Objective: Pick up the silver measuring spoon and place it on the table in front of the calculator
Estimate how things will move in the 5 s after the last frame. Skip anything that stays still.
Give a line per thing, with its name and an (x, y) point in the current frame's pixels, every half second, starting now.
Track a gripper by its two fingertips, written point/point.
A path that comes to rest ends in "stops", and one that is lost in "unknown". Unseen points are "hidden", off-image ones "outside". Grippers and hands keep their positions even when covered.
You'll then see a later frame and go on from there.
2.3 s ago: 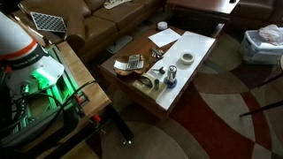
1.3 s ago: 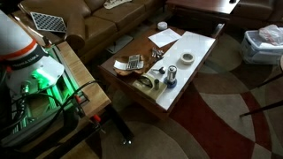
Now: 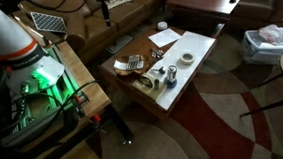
gripper: (110, 26)/(109, 23) (115, 30)/(115, 26) (129, 35)/(132, 29) (136, 39)/(139, 33) (135, 39)/(139, 33) (135, 39)/(139, 33) (140, 39)/(145, 32) (151, 53)/(158, 47) (152, 53)/(159, 47) (155, 62)/(162, 59) (151, 64)/(154, 62)

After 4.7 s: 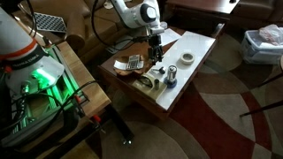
silver measuring spoon: (159, 70) (159, 70) (159, 70) (159, 70) (159, 70) (159, 70) (159, 70) (159, 70) (159, 70) (161, 62) (163, 51)
gripper: (155, 65)/(160, 62) (149, 61)/(153, 59) (145, 60)/(149, 58) (140, 65)/(144, 60) (142, 65)/(147, 60) (149, 63)/(154, 56) (152, 69)/(155, 61) (154, 70)/(157, 62) (157, 71)/(158, 67) (158, 69)/(158, 69) (160, 52)/(160, 52)

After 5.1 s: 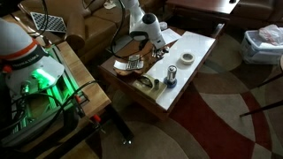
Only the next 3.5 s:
silver measuring spoon: (163, 50) (152, 50) (137, 49) (129, 48) (128, 52) (126, 56) (125, 60) (127, 66)
gripper: (160, 51)/(160, 51) (148, 53)/(148, 53) (132, 51)/(132, 50) (122, 49)/(122, 48) (112, 49)/(112, 49) (113, 55)/(113, 55) (118, 58)/(118, 58) (121, 63)/(120, 62)

